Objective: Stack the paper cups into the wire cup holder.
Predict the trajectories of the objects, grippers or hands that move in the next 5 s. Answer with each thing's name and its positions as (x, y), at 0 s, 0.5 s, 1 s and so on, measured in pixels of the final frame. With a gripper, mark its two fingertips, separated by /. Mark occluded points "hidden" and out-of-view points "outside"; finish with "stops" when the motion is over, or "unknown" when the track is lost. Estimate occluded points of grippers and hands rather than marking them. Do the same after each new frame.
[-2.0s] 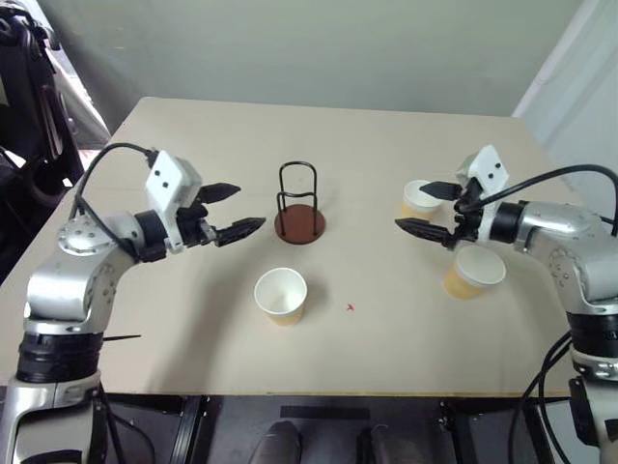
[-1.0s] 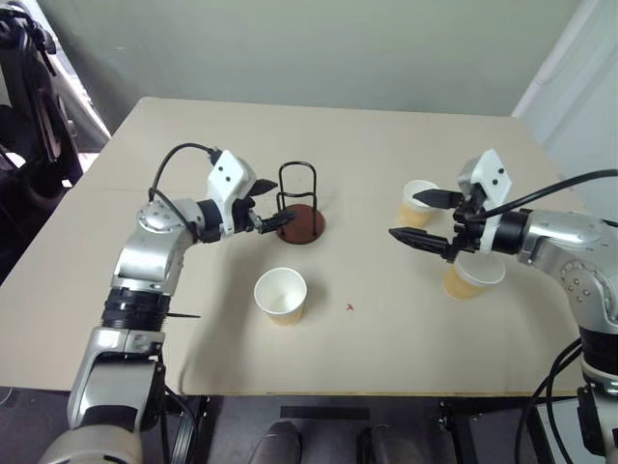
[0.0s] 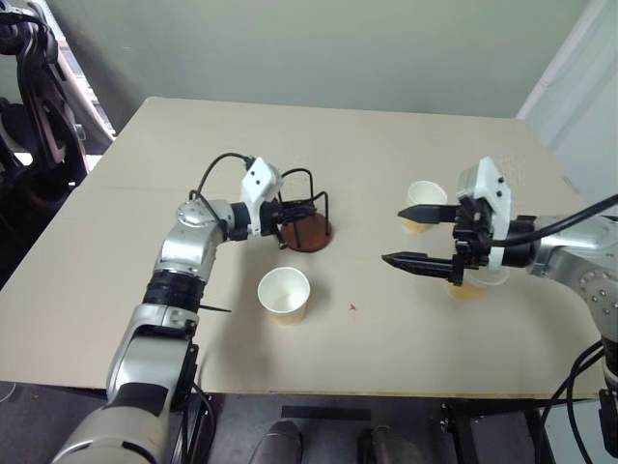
wire cup holder with wooden base: (305, 216) (327, 219) (373, 230) (386, 249) (381, 272) stops
left gripper: (311, 202)/(317, 210) (338, 207)/(341, 215) (382, 223)/(385, 231) (398, 245)/(401, 252) (398, 258)/(398, 271) (400, 242)/(394, 286) (373, 207)/(374, 252) (336, 185)/(343, 229) (320, 189)/(329, 233) (316, 185)/(325, 227) (316, 185)/(325, 227)
right gripper: (397, 214)/(381, 257) (411, 228)/(398, 271) (447, 225)/(431, 266) (470, 233)/(453, 276) (471, 234)/(453, 277) (469, 229)/(451, 273) (463, 212)/(442, 254) (456, 194)/(433, 234) (443, 179)/(423, 221) (433, 185)/(418, 225) (432, 198)/(421, 225)

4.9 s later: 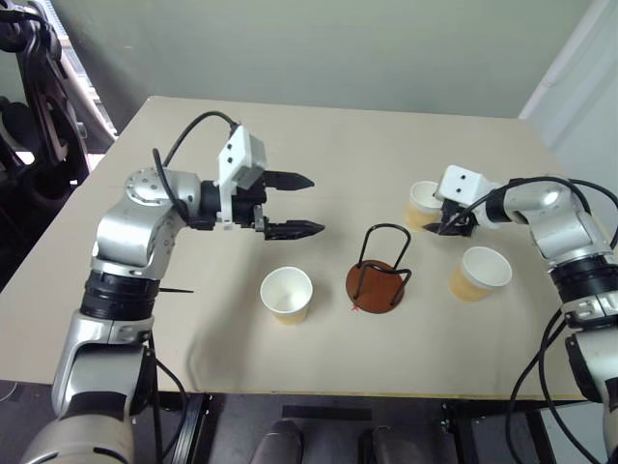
tan and white paper cup: (426, 206) (423, 209) (422, 205) (421, 194) (409, 185) (402, 208) (395, 238) (388, 254) (380, 267) stops
left gripper: (316, 185)/(325, 227) (315, 185)/(325, 227) (315, 182)/(325, 225) (316, 180)/(326, 223) (321, 184)/(330, 226) (323, 182)/(331, 226) (323, 182)/(331, 224) (313, 192)/(317, 237) (300, 205)/(298, 253) (296, 245)/(284, 296) (291, 269)/(273, 322)
right gripper: (434, 195)/(422, 226) (425, 208)/(419, 221) (423, 205)/(420, 212) (424, 195)/(422, 201) (416, 186)/(414, 194) (409, 209)/(408, 217) (406, 226)/(406, 239) (394, 213)/(392, 238) (380, 193)/(375, 233) (393, 211)/(388, 252) (401, 230)/(397, 276)

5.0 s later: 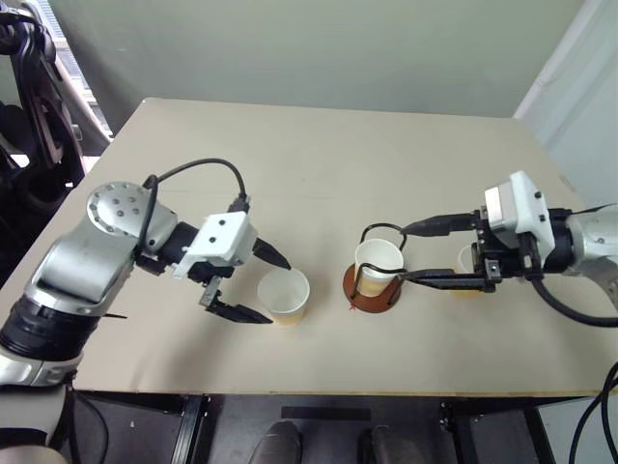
tan and white paper cup: (284, 295) (284, 295) (282, 294) (282, 290) (313, 246) (344, 203) (370, 209) (379, 226) (380, 235) (383, 256) (383, 262)
left gripper: (291, 269)/(273, 322) (289, 285)/(269, 337) (287, 299)/(280, 317) (283, 300)/(285, 309) (310, 254)/(315, 267) (337, 209)/(345, 224) (365, 212)/(371, 228) (375, 230)/(379, 245) (375, 238)/(376, 253) (387, 225)/(364, 262) (388, 190)/(369, 244)
right gripper: (401, 230)/(397, 276) (397, 246)/(401, 292) (397, 241)/(400, 287) (398, 240)/(401, 286) (415, 237)/(414, 278) (432, 235)/(427, 270) (442, 236)/(435, 271) (443, 238)/(436, 273) (444, 237)/(436, 272) (444, 237)/(436, 272) (448, 234)/(437, 266)

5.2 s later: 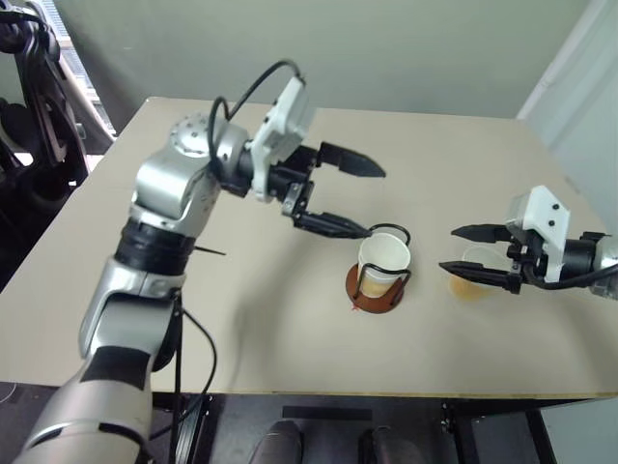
tan and white paper cup: (480, 273) (481, 273) (479, 273) (476, 266) (468, 248) (460, 230) (436, 202) (421, 210) (410, 225) (402, 239) (386, 255)
left gripper: (386, 175)/(373, 234) (340, 185)/(335, 241) (313, 199)/(312, 251) (309, 199)/(308, 250) (308, 202)/(307, 253) (307, 204)/(305, 255) (311, 201)/(310, 252) (313, 199)/(312, 251) stops
right gripper: (450, 232)/(438, 264) (479, 251)/(467, 281) (478, 256)/(467, 286) (468, 258)/(459, 285) (464, 247)/(453, 266) (461, 235)/(446, 247) (441, 210)/(423, 226) (425, 220)/(410, 236) (413, 237)/(403, 251) (407, 251)/(399, 266) (377, 233)/(377, 262)

